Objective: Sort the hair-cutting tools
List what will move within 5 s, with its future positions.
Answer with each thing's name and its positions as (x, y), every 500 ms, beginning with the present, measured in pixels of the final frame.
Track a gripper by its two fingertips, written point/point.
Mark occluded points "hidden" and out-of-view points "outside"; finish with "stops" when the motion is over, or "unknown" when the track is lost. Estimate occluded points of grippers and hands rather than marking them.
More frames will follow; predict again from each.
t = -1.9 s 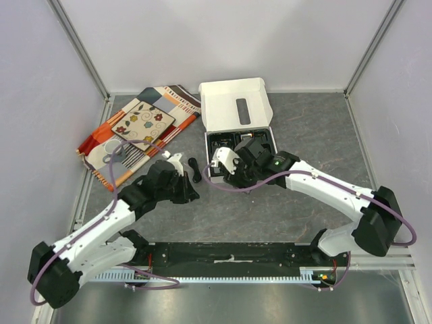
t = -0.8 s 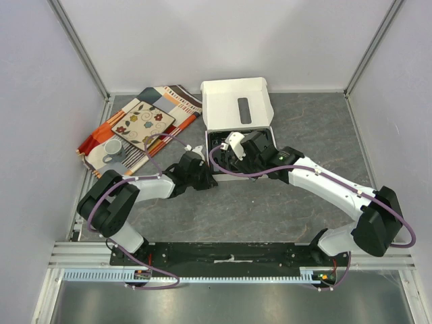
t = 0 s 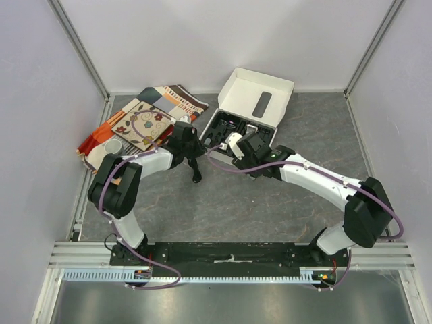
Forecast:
robot's left gripper: (205, 150)/(205, 150) (202, 149)/(202, 149) (197, 167)/(198, 166) (193, 173)/(193, 172) stops
robot's right gripper: (250, 171)/(258, 162) (249, 156)/(255, 146) (247, 155)/(251, 146) (248, 160)/(251, 151) (247, 160)/(251, 151) (245, 160)/(249, 150) (245, 158)/(250, 148) (246, 157)/(251, 147) (245, 146)/(245, 146) (244, 152)/(244, 152) (247, 154)/(247, 154)

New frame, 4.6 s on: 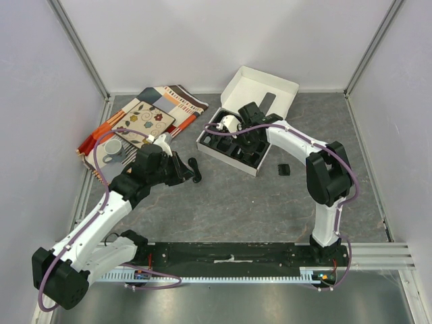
black comb attachment: (284, 169) (284, 169) (284, 169) (284, 169) (284, 169) (284, 169) (284, 169) (284, 171) (272, 187) (264, 199) (263, 200)
robot's left gripper: (192, 174)/(193, 174) (192, 174)/(193, 174) (191, 173)/(193, 173) (189, 175)/(191, 175) (189, 180)/(190, 180) (189, 181)/(191, 181) (189, 182)/(191, 181) (189, 183)/(190, 183) (186, 184)/(188, 184) stops
robot's right gripper: (245, 152)/(245, 152) (246, 154)/(246, 154) (257, 143)/(258, 142) (292, 150)/(292, 150) (291, 176)/(291, 176) (291, 155)/(291, 155) (291, 155)/(297, 157) (283, 160)/(289, 162) (270, 178)/(277, 179) (249, 194)/(255, 192) (249, 174)/(257, 171)

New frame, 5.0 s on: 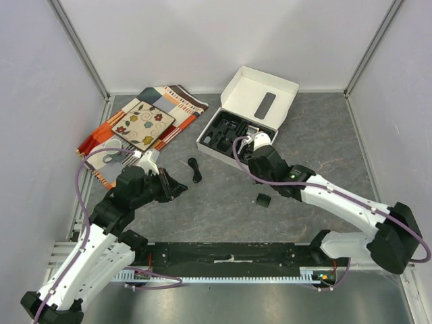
black comb attachment: (263, 200) (263, 200) (263, 200) (256, 198) (250, 198) (250, 198) (250, 198) (250, 198) (250, 198) hidden hidden
robot's right gripper: (252, 172)/(260, 169) (279, 197)/(287, 198) (275, 201)/(284, 202) (264, 193)/(273, 195) (238, 181)/(247, 181) (240, 182)/(254, 176) (242, 198)/(256, 190) (242, 201)/(255, 193) (245, 199)/(254, 193) (247, 151)/(258, 146) (249, 124)/(257, 117)

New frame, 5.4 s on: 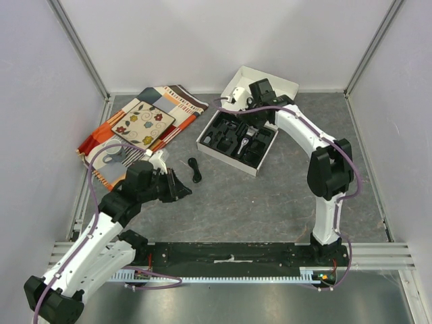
robot's right gripper: (252, 126)/(258, 117) (258, 133)/(263, 124) (259, 135)/(265, 126) (259, 137)/(265, 127) (259, 128)/(261, 125) (263, 127)/(263, 127) (263, 130)/(263, 130) (262, 132)/(262, 132) (262, 130)/(262, 130) (235, 125)/(237, 123) (236, 141)/(243, 136)

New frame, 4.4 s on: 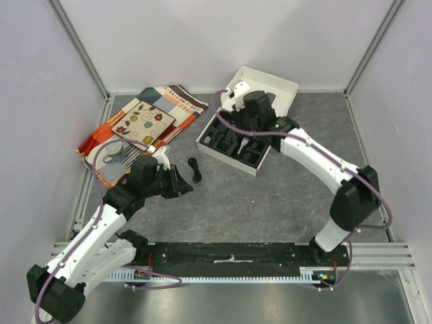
coiled black cable: (195, 169) (195, 169) (195, 169) (195, 169) (196, 169) (204, 154) (217, 134) (228, 125) (230, 120) (225, 120) (226, 129)
robot's left gripper: (190, 188)/(192, 188) (184, 186)/(191, 184) (191, 170)/(200, 167) (191, 167)/(201, 165) (197, 165)/(197, 165) (199, 160)/(199, 160) (219, 125)/(219, 125) (234, 115)/(234, 115) (235, 112)/(235, 112) (225, 112)/(225, 112) (227, 124)/(227, 124)
robot's right gripper: (243, 119)/(243, 118) (236, 139)/(242, 134) (239, 154)/(245, 149) (239, 161)/(245, 156) (240, 163)/(246, 158) (240, 164)/(246, 158) (244, 161)/(250, 156) (247, 167)/(253, 162) (247, 169)/(253, 164) (243, 170)/(249, 165) (241, 171)/(247, 166)

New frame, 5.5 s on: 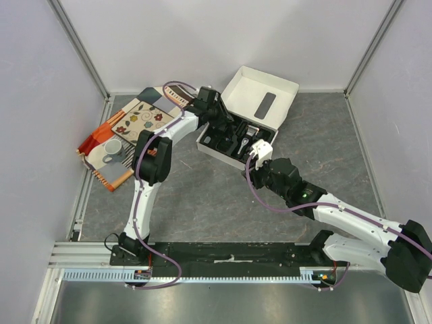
white hair clipper kit box: (248, 120) (248, 120) (248, 120) (248, 120) (242, 122) (240, 133) (239, 146) (239, 152) stops
black comb attachment: (264, 136) (264, 136) (264, 136) (264, 136) (261, 134) (261, 142) (262, 155) (261, 160) stops
small black comb attachment: (251, 158) (251, 158) (251, 158) (251, 158) (254, 158) (260, 168) (264, 183) (264, 189) stops
coiled black cable: (226, 129) (226, 129) (227, 129) (227, 129) (225, 135) (226, 149) (226, 164) (226, 170) stops
robot's left gripper: (226, 124)/(233, 120) (221, 99)/(221, 99) (202, 112)/(202, 112) (204, 124)/(204, 124) (204, 141)/(204, 141) (199, 161)/(199, 161) (203, 182)/(203, 182) (196, 161)/(196, 161) (192, 148)/(192, 148) (204, 143)/(204, 143) (210, 136)/(210, 136)
robot's right gripper: (242, 172)/(249, 166) (264, 144)/(264, 144) (294, 143)/(294, 143) (289, 157)/(289, 157) (270, 157)/(270, 157) (266, 159)/(266, 159) (273, 179)/(273, 179) (285, 157)/(285, 157) (299, 143)/(299, 143) (276, 135)/(276, 135) (255, 132)/(255, 132)

